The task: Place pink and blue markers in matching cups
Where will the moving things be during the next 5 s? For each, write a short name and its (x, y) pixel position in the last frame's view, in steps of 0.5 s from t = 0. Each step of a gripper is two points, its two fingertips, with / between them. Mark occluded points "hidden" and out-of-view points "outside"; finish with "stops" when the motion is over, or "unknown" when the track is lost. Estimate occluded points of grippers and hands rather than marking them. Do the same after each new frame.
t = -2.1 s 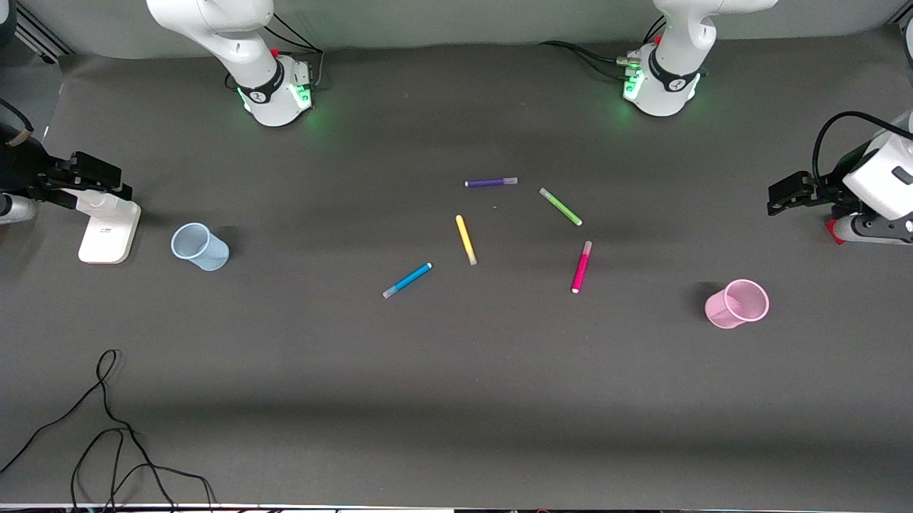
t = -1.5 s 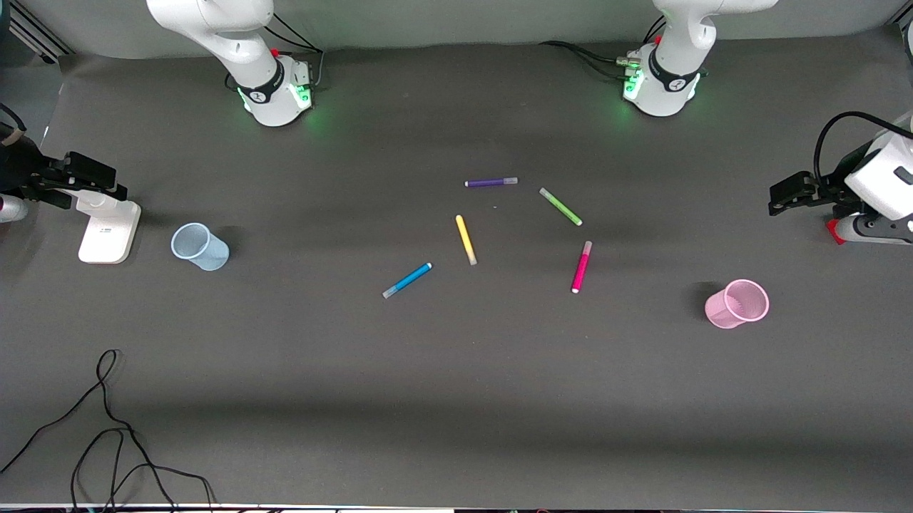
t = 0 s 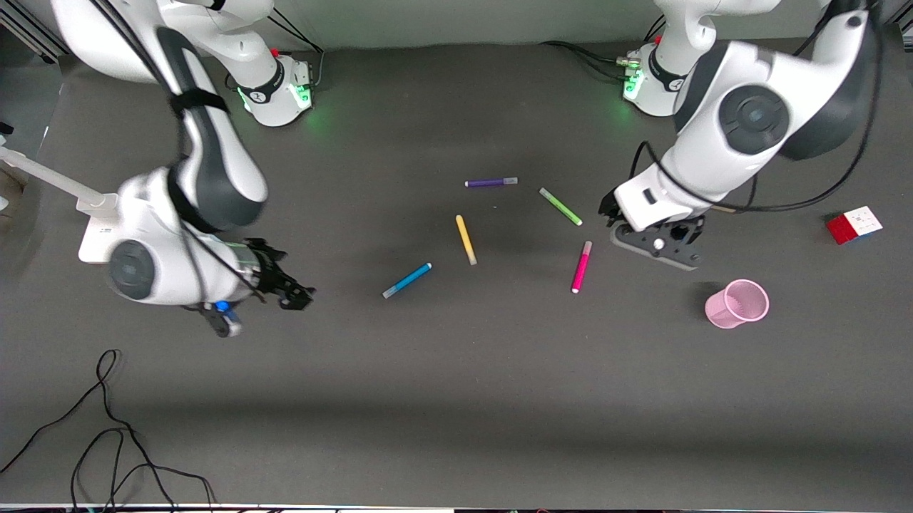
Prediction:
blue marker: (408, 281) (408, 281) (408, 281) (408, 281) (408, 281) (396, 287) (356, 290) (272, 281) (171, 272) (118, 272) (128, 262)
pink marker: (582, 266) (582, 266) (582, 266) (582, 266) (582, 266) (583, 268) (592, 273) (627, 277) (710, 262) (773, 251) (767, 262)
robot's left gripper: (610, 223)/(659, 240) (583, 240)/(623, 255) (571, 245)/(607, 259) (570, 248)/(603, 262) (573, 253)/(599, 263) (580, 258)/(592, 262) (583, 261)/(590, 263) (618, 265)/(626, 266) (717, 245)/(727, 244) (772, 237)/(782, 235) (757, 257)/(766, 257)
robot's right gripper: (285, 257)/(312, 291) (337, 269)/(357, 304) (354, 275)/(372, 309) (380, 270)/(399, 300) (388, 280)/(397, 295) (388, 290)/(391, 295) (340, 298)/(343, 305) (246, 293)/(251, 300) (123, 280)/(128, 287) (79, 285)/(86, 292) (93, 273)/(99, 279)

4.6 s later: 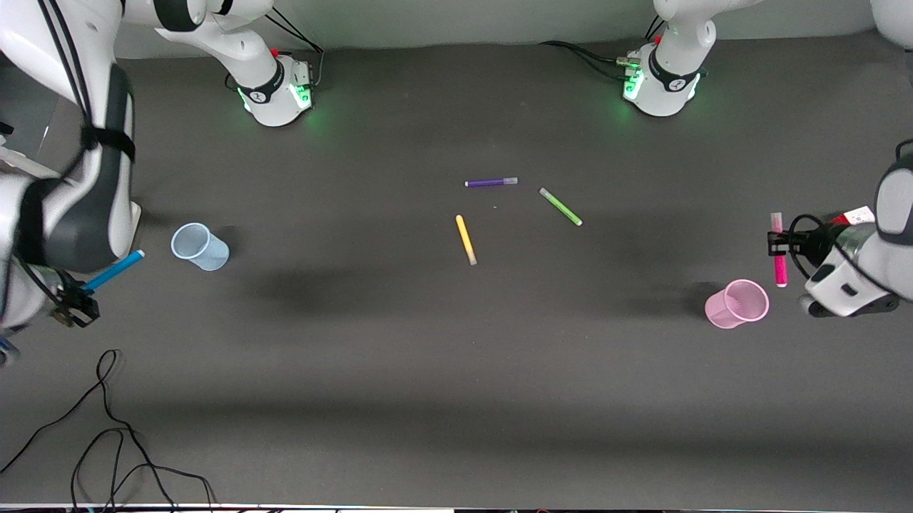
blue marker: (113, 272) (130, 261) (147, 250) (164, 255) (176, 249) (186, 247) (193, 247) stops
pink marker: (779, 249) (766, 263) (753, 277) (746, 287) (740, 296) stops
robot's left gripper: (771, 237)/(781, 236) (756, 259)/(765, 258) (747, 268)/(755, 267) (742, 273)/(754, 271) (741, 285)/(787, 280) (794, 268)/(850, 265) (799, 245)/(857, 243) (788, 230)/(848, 229) (784, 223)/(844, 224) (776, 221)/(836, 220) (778, 220)/(838, 219)
robot's right gripper: (80, 288)/(87, 294) (94, 269)/(100, 276) (118, 253)/(121, 260) (135, 259)/(136, 266) (145, 248)/(146, 254) (155, 244)/(157, 257) (150, 233)/(155, 272) (99, 239)/(110, 284) (59, 242)/(82, 286) (68, 232)/(104, 264) (55, 211)/(95, 226)

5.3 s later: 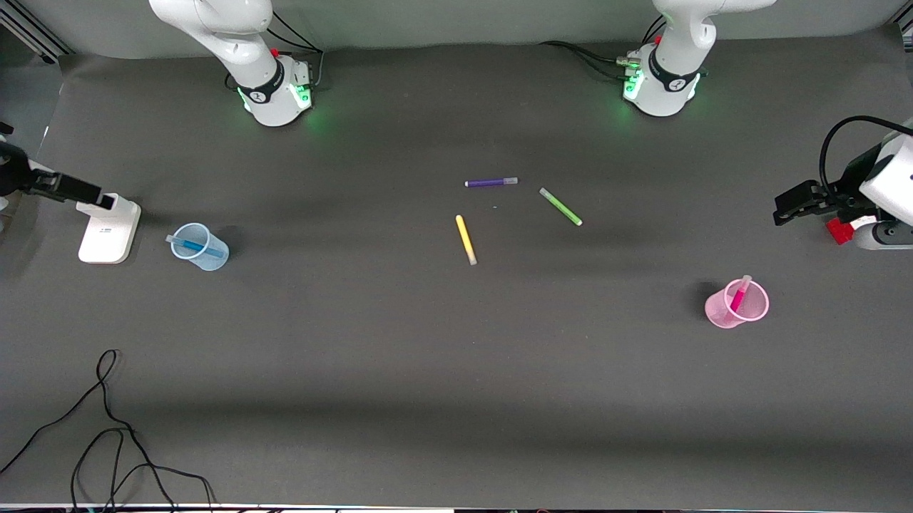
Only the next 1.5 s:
robot's right gripper: (70, 198)/(112, 204) (107, 192)/(157, 190) (93, 208)/(142, 206) (93, 205)/(141, 202)

